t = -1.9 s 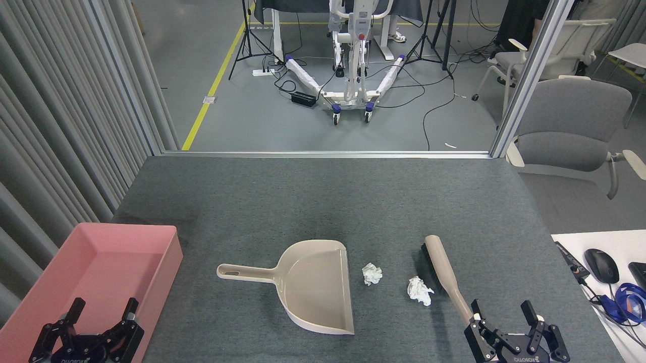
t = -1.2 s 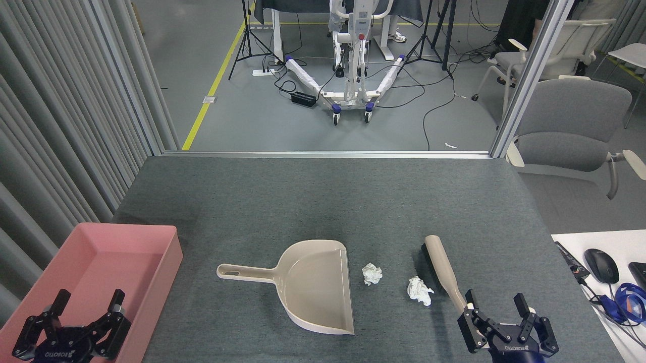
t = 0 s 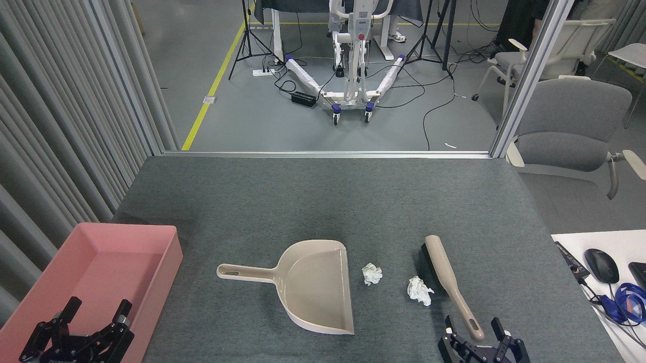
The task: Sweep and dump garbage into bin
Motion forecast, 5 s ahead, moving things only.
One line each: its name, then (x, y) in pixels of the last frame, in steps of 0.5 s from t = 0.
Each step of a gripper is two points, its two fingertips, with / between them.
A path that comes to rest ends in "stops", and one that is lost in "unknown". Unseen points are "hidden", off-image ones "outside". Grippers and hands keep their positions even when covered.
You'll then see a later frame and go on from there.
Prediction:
beige hand brush: (448, 281) (448, 281) (448, 281) (448, 281) (448, 281) (448, 281) (444, 282) (441, 283) (445, 280) (471, 289) (453, 308)
robot's left gripper: (81, 301)/(127, 303) (141, 302)/(165, 303) (215, 316)/(230, 309) (229, 307)/(235, 292) (230, 293)/(237, 279) (235, 293)/(243, 277) (242, 286)/(249, 270) (240, 277)/(246, 263) (237, 273)/(241, 263) (240, 267)/(240, 267) (241, 266)/(241, 266)
robot's right gripper: (491, 317)/(449, 316) (487, 314)/(445, 312) (486, 314)/(445, 312) (485, 313)/(445, 312) (483, 312)/(446, 311) (479, 310)/(449, 310) (465, 308)/(453, 308) (455, 311)/(455, 311) (460, 307)/(460, 307) (486, 318)/(486, 318) (468, 339)/(468, 339)

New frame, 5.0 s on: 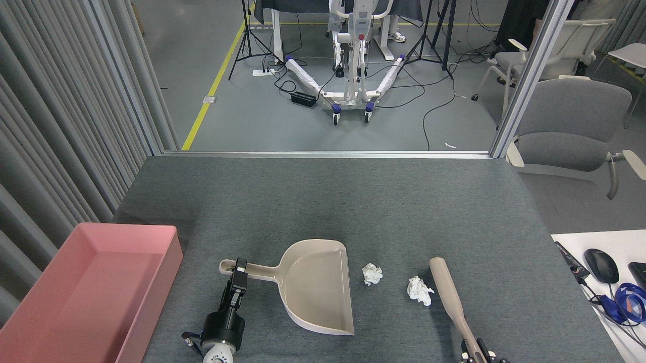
beige dustpan: (303, 283) (304, 285) (303, 285) (299, 281) (298, 272) (301, 272) (289, 263) (193, 235) (92, 229) (28, 242) (38, 231)
beige hand brush: (453, 308) (402, 302) (344, 302) (321, 301) (334, 280) (395, 262) (444, 269) (451, 275) (457, 281) (461, 283) (463, 284)
small crumpled paper ball: (371, 273) (364, 272) (313, 262) (296, 256) (302, 240) (303, 259) (294, 250) (201, 223) (125, 228) (87, 260) (101, 271)
large crumpled paper ball: (420, 290) (381, 289) (312, 291) (292, 286) (296, 277) (296, 279) (284, 269) (187, 244) (87, 242) (34, 261) (73, 289)
robot's left gripper: (241, 266)/(241, 266) (242, 269)/(242, 269) (242, 270)/(242, 270) (237, 267)/(237, 267) (235, 264)/(235, 264) (235, 268)/(235, 268) (226, 254)/(226, 254) (119, 232)/(119, 232) outside outside outside
robot's right gripper: (468, 339)/(468, 339) (414, 329)/(414, 329) (356, 330)/(356, 330) (331, 333)/(331, 333) (343, 316)/(343, 316) (411, 292)/(411, 292) (460, 300)/(460, 300) (468, 306)/(468, 306) (472, 309)/(472, 309) (477, 311)/(469, 311) (491, 315)/(464, 312)

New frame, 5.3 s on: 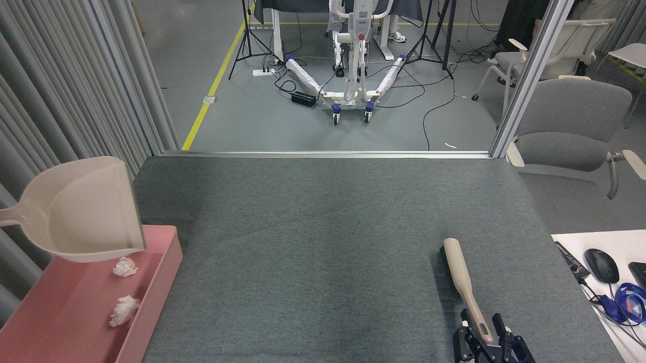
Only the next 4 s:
beige dustpan: (67, 210) (258, 262) (289, 279) (289, 278) (290, 287) stops
robot's left gripper: outside (188, 248)/(188, 248) (223, 267)/(223, 267) (221, 273)/(221, 273) (220, 297)/(223, 272) (209, 308)/(228, 292) (168, 287)/(211, 299) (119, 274)/(164, 282) (138, 278)/(181, 285)
robot's right gripper: (495, 314)/(463, 310) (515, 303)/(478, 299) (527, 294)/(483, 289) (524, 294)/(479, 291) (524, 294)/(477, 292) (528, 294)/(482, 290) (529, 294)/(482, 291) (528, 291)/(481, 287) (521, 291)/(474, 288)

